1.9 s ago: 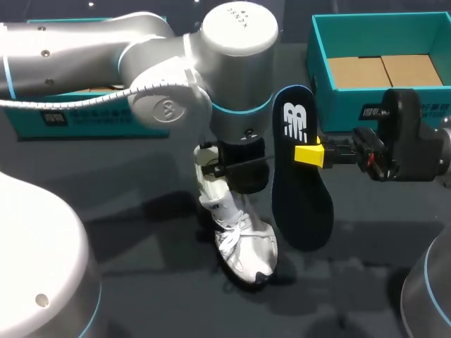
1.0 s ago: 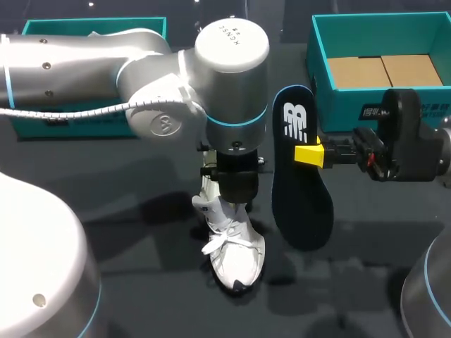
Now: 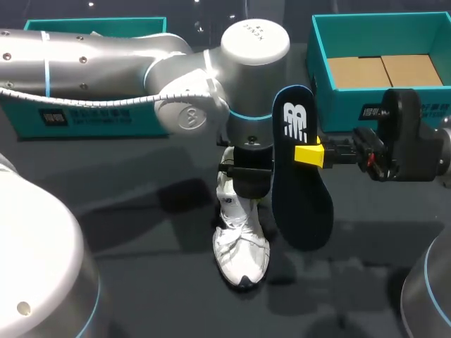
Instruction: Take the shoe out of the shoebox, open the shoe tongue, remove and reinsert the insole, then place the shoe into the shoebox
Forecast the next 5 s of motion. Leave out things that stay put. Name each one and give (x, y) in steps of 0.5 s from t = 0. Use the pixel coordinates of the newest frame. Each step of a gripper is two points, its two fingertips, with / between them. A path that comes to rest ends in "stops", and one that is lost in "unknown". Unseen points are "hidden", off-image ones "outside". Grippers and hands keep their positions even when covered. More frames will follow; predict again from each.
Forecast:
black and blue insole: (300, 171) (300, 171) (300, 171) (300, 171) (300, 171) (300, 171) (307, 166) (316, 144) (314, 132) (306, 123) (298, 118)
robot's left gripper: (254, 202)/(252, 201) (274, 195)/(253, 195) (282, 167)/(243, 175) (278, 160)/(240, 171) (273, 134)/(239, 151) (266, 120)/(238, 143) (266, 114)/(243, 141) (257, 105)/(241, 136) (255, 99)/(245, 130) (253, 99)/(245, 129) (256, 97)/(250, 128)
robot's right gripper: (294, 154)/(293, 153) (294, 154)/(293, 153) (294, 154)/(293, 153) (294, 154)/(293, 153) (294, 154)/(293, 153) (294, 154)/(293, 153) (303, 146)/(303, 145) (309, 124)/(308, 123) (308, 102)/(308, 102) (301, 98)/(301, 99) (293, 90)/(293, 92)

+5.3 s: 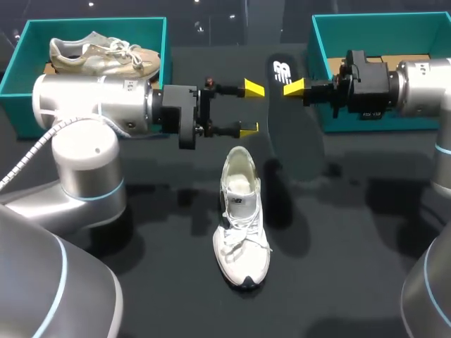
black and blue insole: (293, 118) (285, 117) (277, 116) (277, 117) (273, 118) (252, 122) (237, 118) (232, 99) (227, 81) (230, 77) (234, 78)
robot's left gripper: (263, 96)/(258, 127) (269, 101)/(266, 121) (272, 105)/(270, 118) (276, 111)/(276, 113) (272, 111)/(271, 113) (250, 115)/(250, 117) (237, 116)/(237, 118) (233, 93)/(233, 95) (228, 90)/(228, 91) (230, 84)/(230, 84) (236, 82)/(237, 82)
robot's right gripper: (283, 92)/(283, 94) (273, 92)/(273, 94) (269, 93)/(269, 95) (269, 94)/(269, 96) (274, 89)/(273, 101) (299, 86)/(292, 114) (307, 90)/(300, 118) stops

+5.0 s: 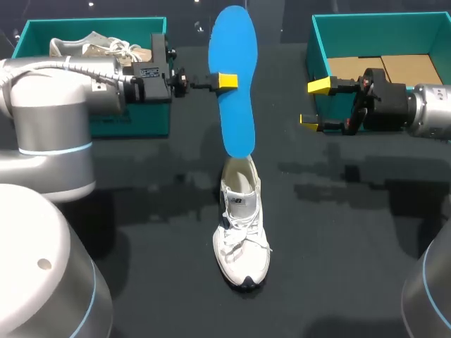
black and blue insole: (234, 78) (235, 98) (237, 110) (240, 116) stops
robot's left gripper: (236, 82)/(237, 82) (236, 95)/(236, 94) (239, 104)/(240, 103) (240, 110)/(240, 108) stops
robot's right gripper: (307, 90)/(300, 118) (307, 90)/(300, 118) (307, 90)/(300, 118) (307, 90)/(300, 118) (302, 82)/(304, 111) (288, 60)/(307, 88) (261, 61)/(295, 82) (231, 64)/(273, 79) (208, 70)/(255, 78) (204, 74)/(253, 77) (202, 70)/(251, 74)

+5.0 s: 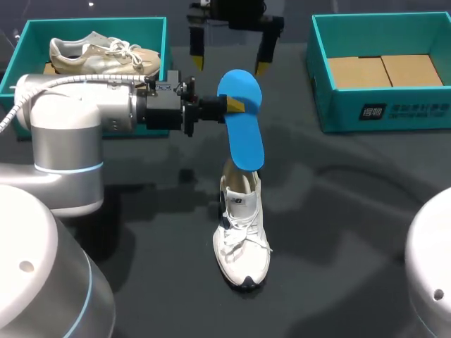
black and blue insole: (242, 118) (242, 118) (242, 118) (242, 118) (242, 118) (240, 109) (237, 98) (235, 87) (232, 77) (230, 69) (227, 60)
robot's left gripper: (243, 111)/(244, 109) (243, 111)/(244, 109) (243, 111)/(244, 109) (243, 111)/(244, 109) (243, 110)/(244, 109) (243, 110)/(244, 108) (243, 110)/(244, 108) (238, 88)/(238, 87) (232, 79)/(232, 79) (234, 77)/(234, 78) (227, 75)/(227, 78)
robot's right gripper: (202, 70)/(251, 74) (225, 65)/(271, 80) (245, 69)/(284, 92) (263, 81)/(293, 109) (272, 93)/(289, 126) (280, 99)/(285, 133) (281, 102)/(282, 136) stops

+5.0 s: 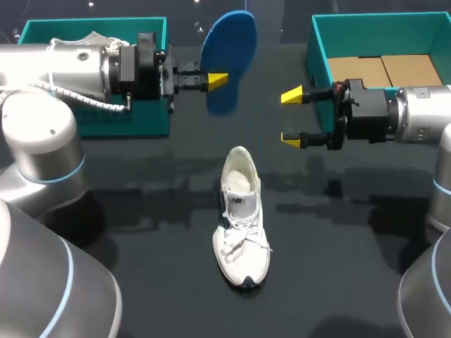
black and blue insole: (227, 60) (224, 79) (220, 93) (214, 99) (218, 105) (221, 111) (228, 109) (231, 107) (236, 106) (241, 107) (245, 108)
robot's left gripper: (227, 75)/(227, 78) (223, 82)/(223, 85) (218, 95)/(218, 98) (218, 96)/(218, 99) (216, 100)/(217, 102) (222, 102)/(222, 104) (228, 101)/(228, 103) (231, 100)/(231, 101) (236, 99)/(236, 100) (242, 99)/(242, 100) (244, 99)/(243, 101)
robot's right gripper: (281, 102)/(281, 135) (281, 101)/(281, 135) (281, 101)/(281, 135) (280, 101)/(281, 135) (281, 101)/(281, 135) (278, 102)/(278, 133) (260, 104)/(261, 129) (243, 108)/(243, 124) (238, 114)/(238, 124) (236, 114)/(236, 122) (239, 114)/(239, 121)

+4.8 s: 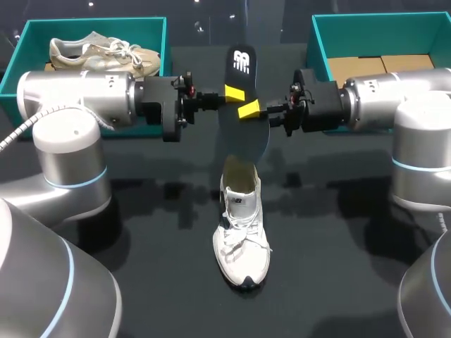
black and blue insole: (243, 108) (247, 108) (250, 108) (259, 108) (263, 109) (268, 103) (272, 101) (270, 103) (265, 102) (260, 102) (254, 106)
robot's left gripper: (244, 99)/(243, 101) (243, 100)/(243, 102) (233, 94)/(231, 113) (209, 89)/(206, 123) (202, 91)/(199, 127) (190, 88)/(181, 130) (194, 119)/(184, 162) (191, 122)/(182, 164) (193, 126)/(185, 165) (197, 140)/(191, 176) (203, 144)/(197, 179)
robot's right gripper: (238, 115)/(238, 121) (240, 117)/(240, 118) (246, 115)/(246, 116) (258, 116)/(258, 117) (261, 113)/(260, 115) (266, 110)/(266, 111) (269, 114)/(269, 114) (268, 115)/(268, 116) (261, 119)/(261, 119) (254, 124)/(254, 124) (249, 125)/(249, 126)

